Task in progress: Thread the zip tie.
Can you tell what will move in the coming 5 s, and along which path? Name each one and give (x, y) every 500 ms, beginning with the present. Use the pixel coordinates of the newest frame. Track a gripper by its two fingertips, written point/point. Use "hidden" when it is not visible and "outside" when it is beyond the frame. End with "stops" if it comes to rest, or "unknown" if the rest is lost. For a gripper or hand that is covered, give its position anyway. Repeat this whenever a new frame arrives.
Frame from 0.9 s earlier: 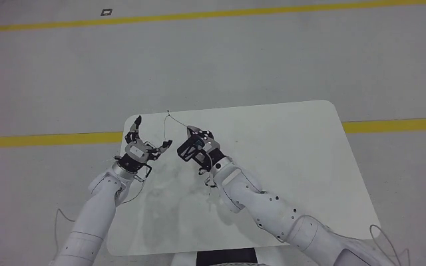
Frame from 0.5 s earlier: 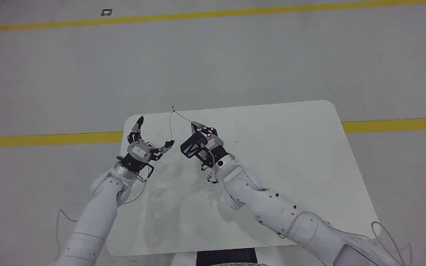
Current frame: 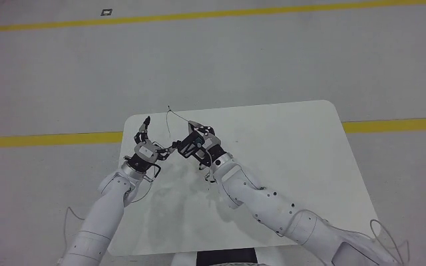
thin black linked zip ties: (173, 118) (174, 119) (175, 119) (175, 118) (174, 118) (172, 121) (170, 124) (169, 124) (168, 124) (165, 124) (162, 124)
robot's left gripper: (182, 144)/(147, 117) (181, 141)/(145, 115) (181, 138)/(148, 115) (171, 127)/(147, 113) (165, 122)/(153, 115) (168, 126)/(156, 119) (165, 125)/(160, 122) (161, 124)/(161, 124) (159, 123)/(158, 123) (152, 119)/(152, 119) (149, 117)/(148, 116)
robot's right gripper: (189, 121)/(190, 121) (191, 122)/(192, 122) (190, 125)/(191, 124) (192, 126)/(192, 126) (189, 128)/(189, 128) (187, 130)/(187, 130) (186, 133)/(186, 133) (187, 134)/(188, 134) (190, 134)/(190, 134) (202, 128)/(203, 128) (197, 142)/(222, 115)

